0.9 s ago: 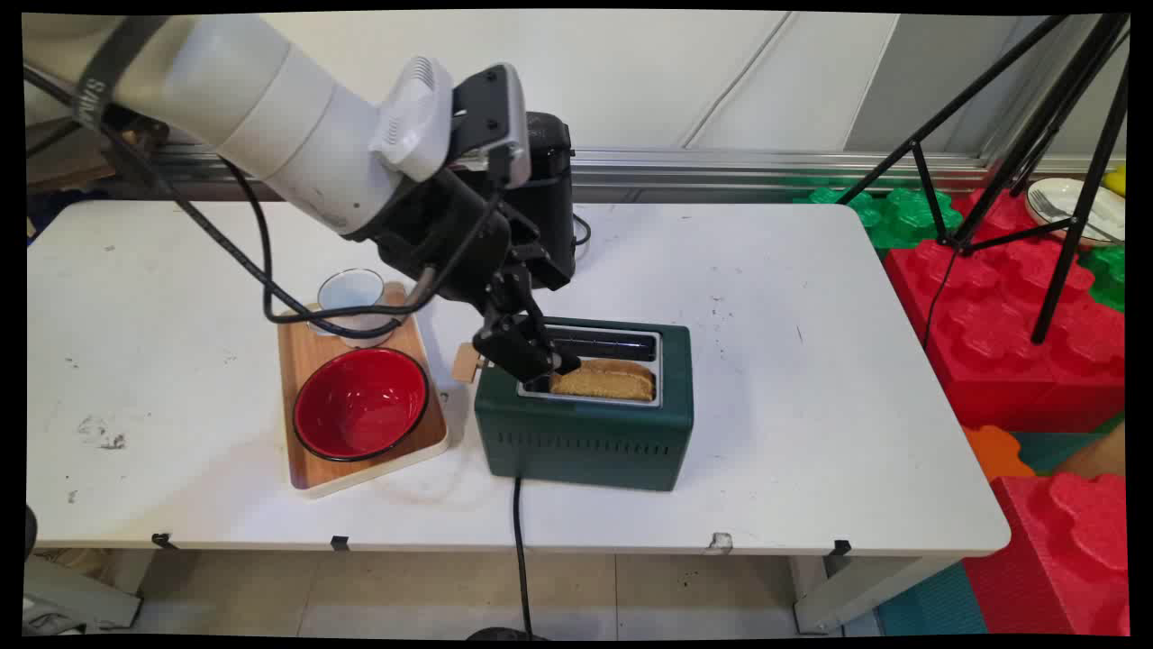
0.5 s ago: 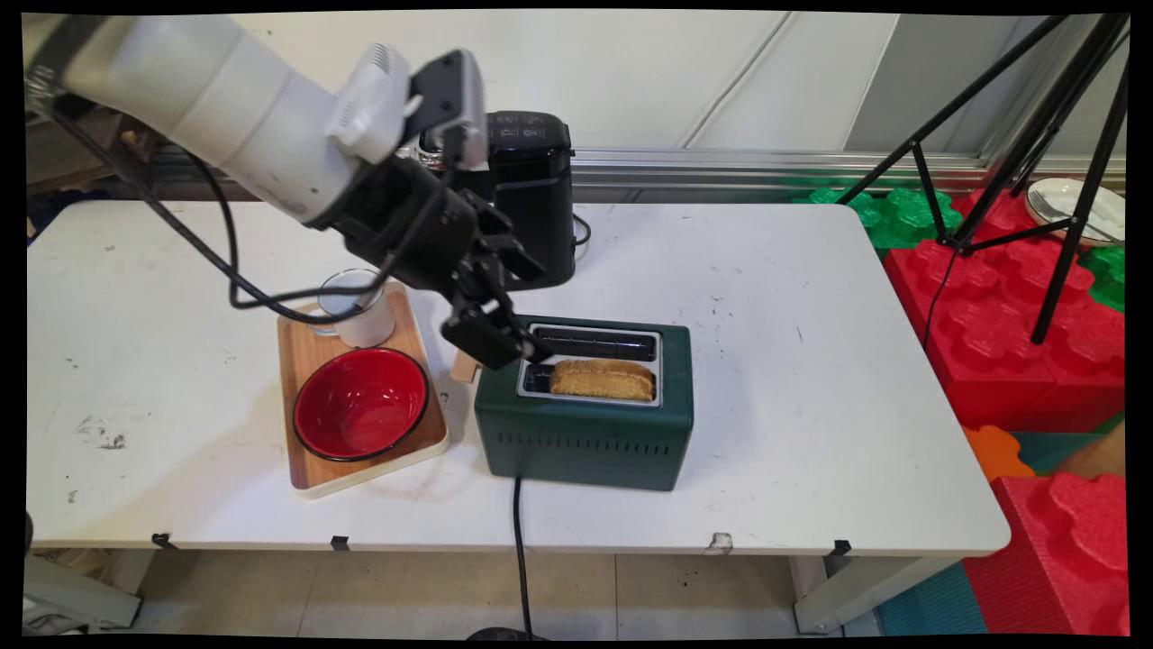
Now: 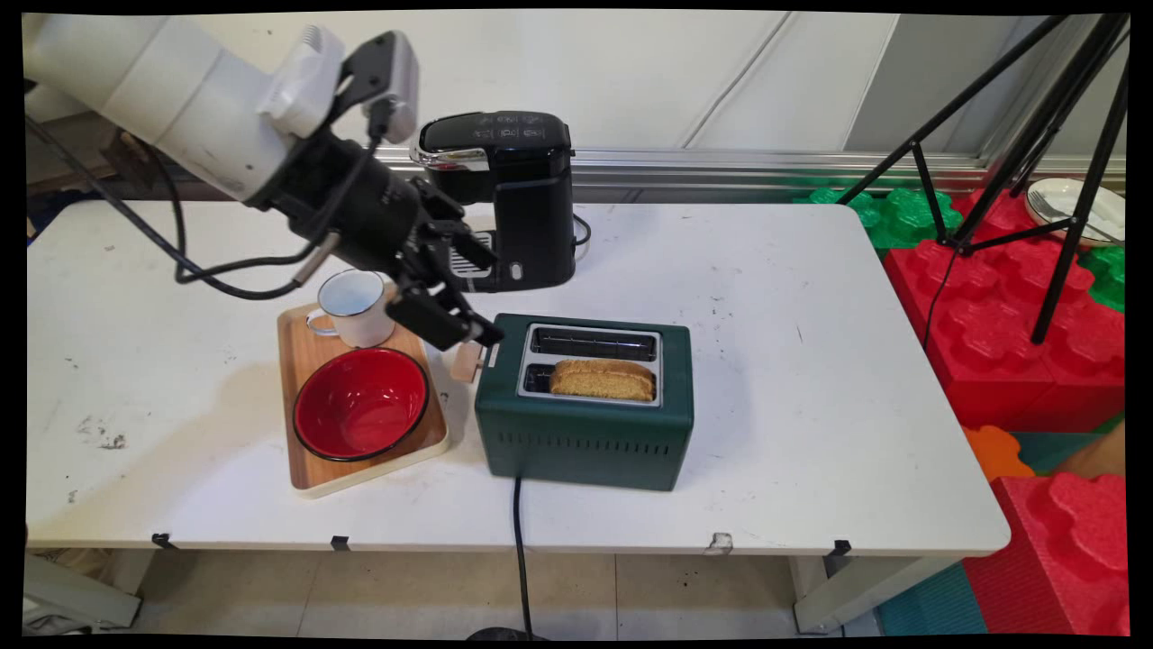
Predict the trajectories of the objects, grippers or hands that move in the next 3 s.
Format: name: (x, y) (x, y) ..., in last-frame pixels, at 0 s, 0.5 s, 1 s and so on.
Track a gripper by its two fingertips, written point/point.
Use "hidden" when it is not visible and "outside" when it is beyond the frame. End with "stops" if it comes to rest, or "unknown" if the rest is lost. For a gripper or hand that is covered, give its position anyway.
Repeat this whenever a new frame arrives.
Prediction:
black robot gripper: (497, 337)/(492, 261) (458, 336)/(457, 261) (448, 326)/(450, 284) (445, 320)/(450, 310) (450, 335)/(453, 325) (462, 348)/(465, 339) (470, 357)/(474, 348)

